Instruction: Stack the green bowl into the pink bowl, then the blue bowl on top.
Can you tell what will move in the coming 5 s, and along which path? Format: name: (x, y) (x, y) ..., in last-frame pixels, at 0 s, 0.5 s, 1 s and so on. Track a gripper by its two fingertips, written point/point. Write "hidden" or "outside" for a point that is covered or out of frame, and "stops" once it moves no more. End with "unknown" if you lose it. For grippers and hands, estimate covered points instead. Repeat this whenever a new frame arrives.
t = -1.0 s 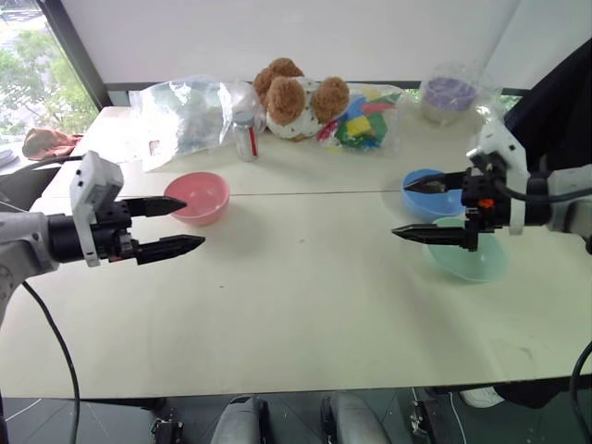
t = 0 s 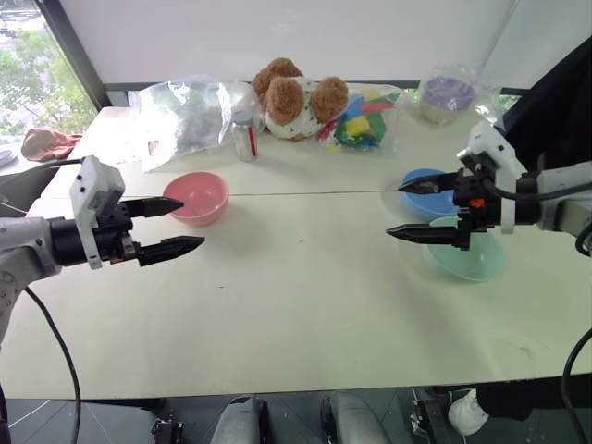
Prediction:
pink bowl: (197, 198) (197, 198) (192, 194) (280, 199) (322, 249) (317, 258) (306, 254) (317, 253) (314, 254) stops
green bowl: (465, 250) (465, 250) (465, 250) (465, 250) (465, 250) (465, 250) (465, 250) (460, 243) (454, 235) (425, 207) (330, 232)
left gripper: (185, 204)/(205, 240) (183, 204)/(205, 235) (192, 208)/(204, 221) (270, 222)/(275, 231) (302, 265)/(299, 277) (315, 249)/(289, 281) (262, 184)/(258, 229) (230, 204)/(229, 245) (216, 214)/(219, 254) (206, 221)/(212, 259) (206, 220)/(216, 257)
right gripper: (398, 189)/(386, 231) (373, 181)/(363, 224) (368, 184)/(359, 229) (407, 188)/(392, 231) (431, 205)/(413, 248) (433, 212)/(414, 256) (432, 212)/(413, 254) (437, 224)/(422, 257) (441, 236)/(427, 258) (424, 231)/(411, 243) (339, 254)/(336, 269)

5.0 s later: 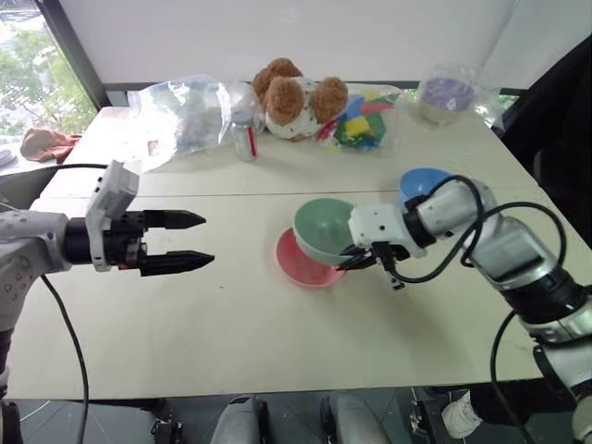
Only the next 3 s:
green bowl: (330, 232) (314, 253) (313, 252) stops
blue bowl: (435, 194) (435, 194) (432, 194) (414, 191) (370, 189) (325, 224) (314, 250)
right gripper: (339, 254)/(336, 269) (311, 261)/(328, 296) (392, 180)/(387, 221) (413, 204)/(399, 230) (375, 207)/(366, 226) (332, 240)/(336, 264) (312, 257)/(332, 293)

